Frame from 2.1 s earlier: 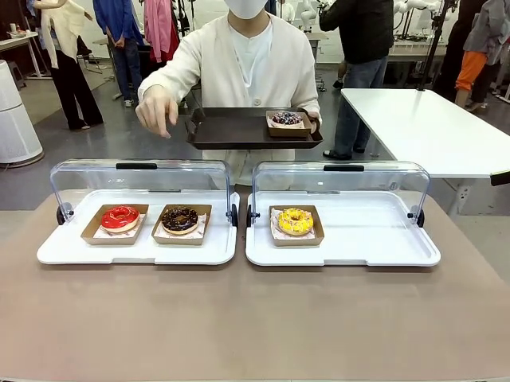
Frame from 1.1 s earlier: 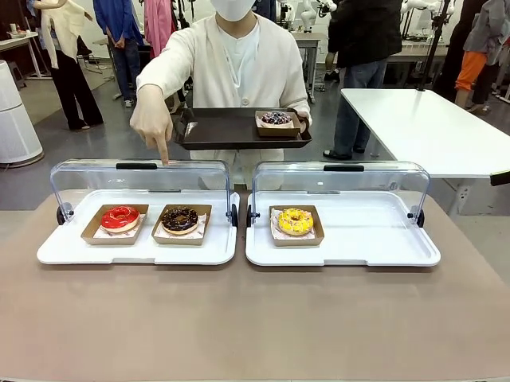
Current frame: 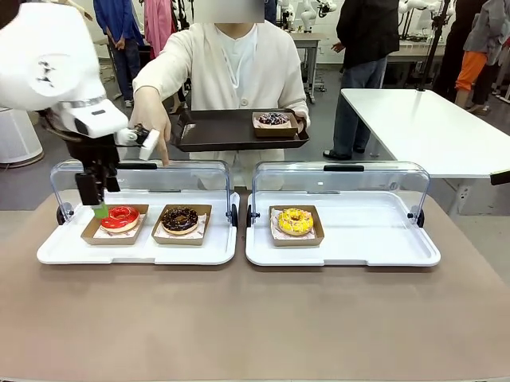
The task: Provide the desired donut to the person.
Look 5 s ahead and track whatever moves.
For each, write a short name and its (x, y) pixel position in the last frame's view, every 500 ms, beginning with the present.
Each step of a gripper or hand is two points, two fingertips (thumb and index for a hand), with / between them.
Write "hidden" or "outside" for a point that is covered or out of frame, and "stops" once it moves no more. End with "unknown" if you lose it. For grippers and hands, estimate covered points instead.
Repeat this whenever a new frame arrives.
pink-and-white sprinkled donut in brown paper box: (274, 123) (279, 123) (282, 123) stops
human hand on the left: (168, 140)/(166, 165) (173, 137)/(170, 162) (176, 135)/(174, 161) stops
human hand on the right: (298, 115)/(300, 131) (303, 114)/(304, 131) (307, 113)/(308, 131) stops
robot's left gripper: (102, 215)/(114, 191) (121, 215)/(131, 191) (120, 216)/(130, 192) (120, 217)/(130, 193) (143, 228)/(156, 203) (151, 240)/(165, 214) (148, 247)/(162, 222) (148, 247)/(162, 222) (147, 251)/(163, 226) (147, 256)/(162, 230) (149, 255)/(160, 235)

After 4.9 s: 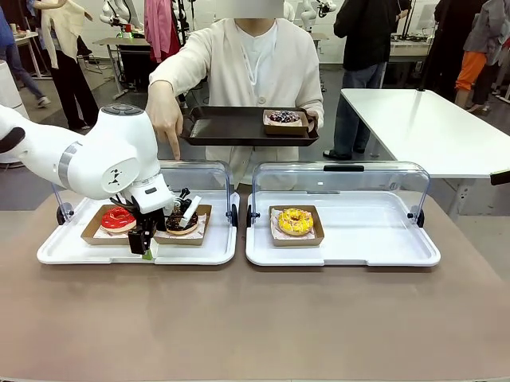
chocolate donut in brown paper box: (182, 224) (182, 224) (182, 224) (180, 226) (181, 227) (177, 225) (171, 211) (161, 151) (156, 135) (157, 130) (160, 126)
black serving tray: (250, 127) (249, 127) (249, 127) (250, 126) (250, 126) (251, 126) (251, 127) (250, 129) (251, 127) (248, 130) (244, 138)
pink-and-white sprinkled donut in brown paper box: (284, 122) (284, 122) (284, 122) (285, 122) (285, 122) (286, 122) (287, 123) (287, 125) (287, 122) (287, 125) (287, 133)
human hand on the left: (180, 135)/(178, 160) (179, 135)/(177, 161) (180, 135)/(178, 161) (180, 135)/(178, 160) (179, 135)/(177, 160) (178, 125)/(174, 141) (180, 115)/(173, 123) (190, 118)/(182, 127) (190, 115)/(182, 124) (185, 117)/(177, 128) (176, 125)/(170, 138)
human hand on the right: (308, 113)/(310, 130) (308, 113)/(310, 130) (308, 113)/(310, 130) (309, 112)/(311, 129) (309, 112)/(311, 129) (310, 113)/(312, 130) (311, 114)/(312, 131) (311, 116)/(312, 133) (311, 113)/(313, 130) (313, 115)/(315, 134) (316, 122)/(317, 143)
robot's left gripper: (147, 257)/(162, 231) (150, 252)/(160, 233) (157, 244)/(157, 242) (155, 245)/(157, 242) (157, 243)/(157, 243) (155, 242)/(155, 242) (136, 228)/(136, 227) (123, 174)/(123, 174) (121, 141)/(121, 140) stops

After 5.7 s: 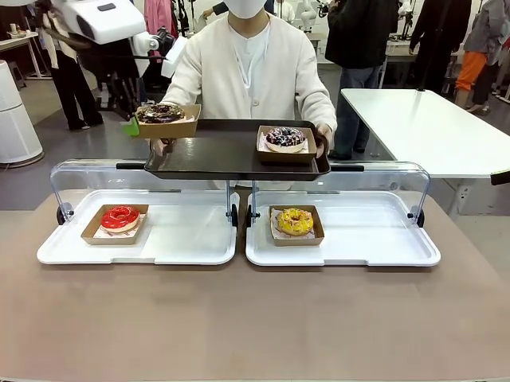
chocolate donut in brown paper box: (165, 120) (182, 131) (192, 137) (193, 140) (190, 140) (190, 137) (191, 132) (193, 127) (218, 123) (249, 120) (316, 119)
black serving tray: (238, 149) (236, 147) (236, 148) (235, 148) (232, 148) (232, 144) (232, 139) (233, 134) (257, 129) (285, 124) (336, 116)
pink-and-white sprinkled donut in brown paper box: (286, 143) (283, 142) (283, 142) (282, 143) (279, 142) (278, 138) (278, 133) (278, 128) (296, 122) (318, 115) (352, 104)
human hand on the left: (165, 135)/(161, 153) (162, 131)/(158, 152) (160, 132)/(159, 154) (159, 133)/(157, 154) (157, 132)/(155, 153) (158, 128)/(156, 149) (161, 121)/(158, 143) (164, 114)/(160, 137) (188, 114)/(189, 134) (218, 115)/(224, 132) (294, 120)/(304, 131)
human hand on the right: (320, 131)/(319, 155) (317, 129)/(316, 154) (317, 130)/(316, 154) (315, 130)/(314, 154) (312, 128)/(312, 152) (311, 125)/(311, 148) (310, 122)/(310, 143) (310, 119)/(310, 139) (318, 113)/(321, 128) (328, 105)/(335, 116) (321, 95)/(331, 105)
robot's left gripper: (135, 131)/(135, 131) (156, 137)/(156, 137) (166, 147)/(167, 145) (168, 149)/(172, 141) (163, 149)/(173, 132) (160, 149)/(172, 131) (131, 155)/(149, 133) (83, 202)/(105, 171) (79, 215)/(100, 184) (79, 214)/(100, 184) (71, 198)/(94, 169)

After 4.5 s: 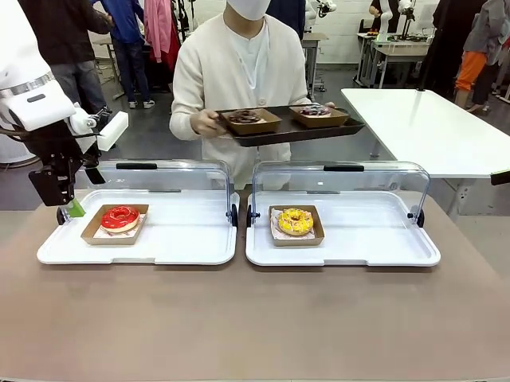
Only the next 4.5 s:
chocolate donut in brown paper box: (249, 120) (316, 119) (354, 124) (392, 129) (430, 134) (439, 142) (444, 146) stops
black serving tray: (285, 124) (336, 116) (366, 120) (395, 125) (424, 129) (433, 135) (438, 139) stops
pink-and-white sprinkled donut in brown paper box: (318, 115) (352, 104) (371, 108) (389, 113) (407, 117) (417, 123) (423, 127) stops
human hand on the left: (218, 115)/(224, 132) (294, 120)/(304, 131) (344, 128)/(350, 137) (393, 136)/(395, 143) (443, 143)/(440, 149) (453, 149)/(447, 155) (457, 153)/(451, 159) stops
human hand on the right: (328, 105)/(335, 116) (321, 95)/(331, 105) (345, 100)/(351, 108) (369, 104)/(370, 111) (393, 108)/(389, 115) (403, 113)/(398, 119) (409, 117)/(404, 122) stops
robot's left gripper: (79, 214)/(100, 184) (71, 198)/(94, 169) outside outside outside stops

